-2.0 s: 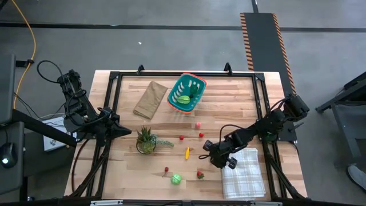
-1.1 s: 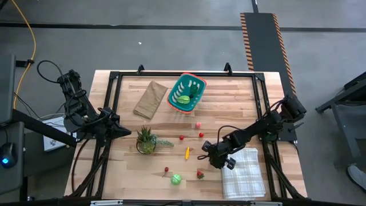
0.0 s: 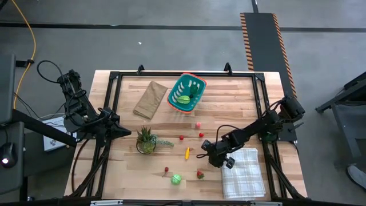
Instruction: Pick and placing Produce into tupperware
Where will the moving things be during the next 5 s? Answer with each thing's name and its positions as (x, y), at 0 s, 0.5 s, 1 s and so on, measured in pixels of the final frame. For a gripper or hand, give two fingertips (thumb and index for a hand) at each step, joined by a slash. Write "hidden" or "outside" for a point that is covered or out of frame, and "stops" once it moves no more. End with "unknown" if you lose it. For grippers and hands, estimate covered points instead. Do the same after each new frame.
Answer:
robot's right gripper: (213, 162)/(209, 160) (213, 163)/(210, 160) (214, 163)/(211, 161) (213, 163)/(211, 161) (213, 163)/(211, 161) (215, 161)/(213, 159) (212, 155)/(211, 153) (198, 130)/(197, 128) (191, 102)/(191, 100) (184, 88)/(185, 86) (189, 88)/(189, 87)

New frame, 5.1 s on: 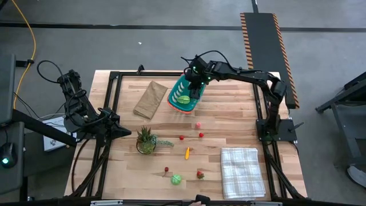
human hand: (200, 205)/(200, 202) (202, 204)/(198, 201) (198, 204)/(198, 201) (198, 202)/(195, 199) (197, 201)/(194, 198) (197, 201)/(193, 198) (196, 201)/(192, 197) (196, 201)/(192, 197) (196, 201)/(192, 197) (196, 201)/(192, 198) (197, 203)/(193, 200)
robot's right gripper: (189, 89)/(189, 88) (190, 93)/(191, 92) (191, 97)/(192, 95) (189, 96)/(190, 94) (189, 93)/(190, 91) (188, 91)/(189, 90) (188, 92)/(189, 91) stops

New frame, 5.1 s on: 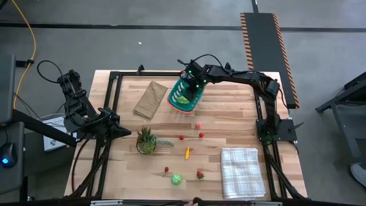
robot's right gripper: (185, 95)/(186, 92) (186, 109)/(185, 107) (187, 135)/(185, 132) (195, 151)/(195, 147) (206, 171)/(206, 167) (208, 176)/(210, 172) (215, 186)/(217, 183) (212, 185)/(216, 183) (201, 183)/(205, 181) stops

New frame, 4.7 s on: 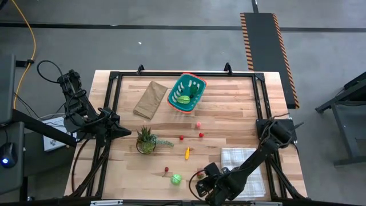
robot's right gripper: (203, 180)/(207, 178) (203, 181)/(206, 179) (200, 182)/(204, 180) (200, 179)/(204, 177) (202, 178)/(205, 175) (201, 176)/(204, 174) stops

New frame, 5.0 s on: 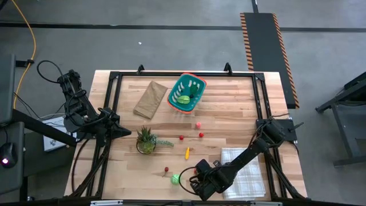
red strawberry: (197, 172) (197, 172) (197, 172) (196, 170) (195, 167) (194, 164) (191, 136) (186, 102) (192, 88) (189, 90) (186, 91)
human hand: outside outside outside outside outside outside outside outside (219, 203)/(212, 201) (210, 203)/(208, 198) (200, 203)/(204, 195)
robot's right gripper: (200, 175)/(201, 174) (200, 175)/(201, 174) (199, 175)/(200, 174) (199, 175)/(199, 175) (200, 176)/(200, 176) (198, 170)/(198, 170) (193, 143)/(193, 143) (190, 105)/(190, 105) (195, 89)/(195, 89) (192, 91)/(192, 91) (189, 92)/(189, 92)

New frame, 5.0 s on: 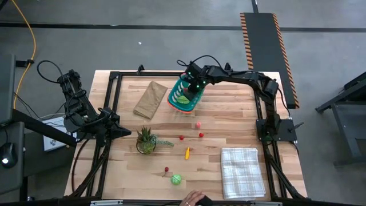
robot's right gripper: (189, 92)/(189, 92) (189, 92)/(189, 92) (190, 92)/(190, 92) (189, 93)/(190, 92) (186, 83)/(187, 82) (192, 107)/(192, 105) (204, 112)/(204, 110) (210, 115)/(211, 114) (207, 116)/(207, 115) (208, 130)/(208, 128) (207, 132)/(206, 129)

